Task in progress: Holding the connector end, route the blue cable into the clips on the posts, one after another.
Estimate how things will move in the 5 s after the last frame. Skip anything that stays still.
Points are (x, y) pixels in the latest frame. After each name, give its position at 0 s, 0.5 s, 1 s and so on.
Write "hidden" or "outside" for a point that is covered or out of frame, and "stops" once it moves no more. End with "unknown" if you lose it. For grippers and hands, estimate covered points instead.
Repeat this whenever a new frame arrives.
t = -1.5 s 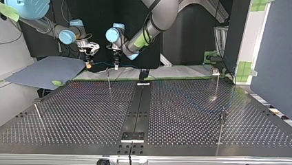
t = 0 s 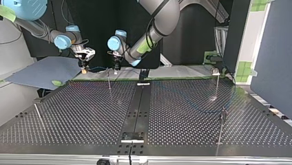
robot's left gripper: (116, 73) (116, 74) (117, 72) (114, 77) (119, 81) (119, 86) (121, 85) (120, 80) (117, 76) (113, 68) (108, 67)
robot's right gripper: (86, 70) (85, 71) (85, 70) (84, 73) (83, 77) (84, 78) stops

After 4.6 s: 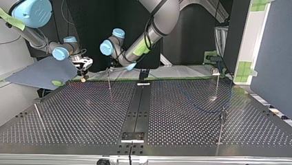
robot's left gripper: (112, 68) (108, 67) (109, 67) (109, 67) (110, 65) (104, 66) (108, 64) (117, 72) (129, 84) (135, 87) (138, 85)

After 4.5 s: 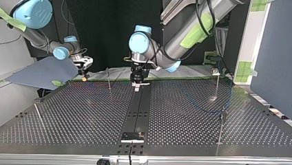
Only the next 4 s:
blue cable: (175, 86) (175, 86) (175, 86) (173, 86) (171, 87) stops
robot's left gripper: (135, 87) (138, 85) (144, 78) (152, 68) (157, 57) (161, 49) stops
robot's right gripper: (86, 77) (86, 77) (86, 76) (81, 75) (77, 75) (75, 80) stops

